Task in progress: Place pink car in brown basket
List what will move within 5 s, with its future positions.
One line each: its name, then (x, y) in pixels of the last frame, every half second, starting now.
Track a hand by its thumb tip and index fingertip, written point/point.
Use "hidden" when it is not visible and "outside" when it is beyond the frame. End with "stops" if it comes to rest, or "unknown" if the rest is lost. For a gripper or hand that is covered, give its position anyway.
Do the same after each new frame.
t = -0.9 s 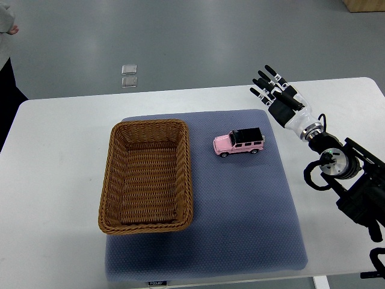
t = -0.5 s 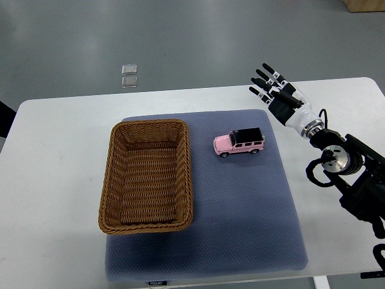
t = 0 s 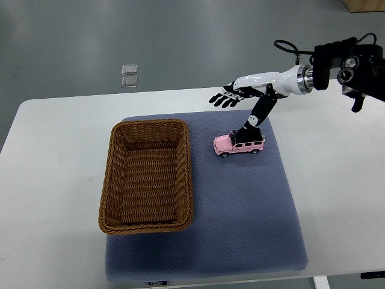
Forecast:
pink toy car: (239, 143) (239, 143) (239, 143) (243, 138) (225, 129) (167, 131) (168, 135) (169, 135) (162, 151) (153, 173) (146, 180)
five-fingered robot hand: (245, 128)/(215, 105) (230, 146)/(208, 120) (238, 152)/(221, 129) (246, 149)/(232, 127) (227, 137)/(214, 118) (171, 138)/(155, 119) (172, 142)/(156, 123) (172, 142)/(157, 123) (168, 155)/(152, 137) (165, 170)/(146, 155) (191, 139)/(173, 109)

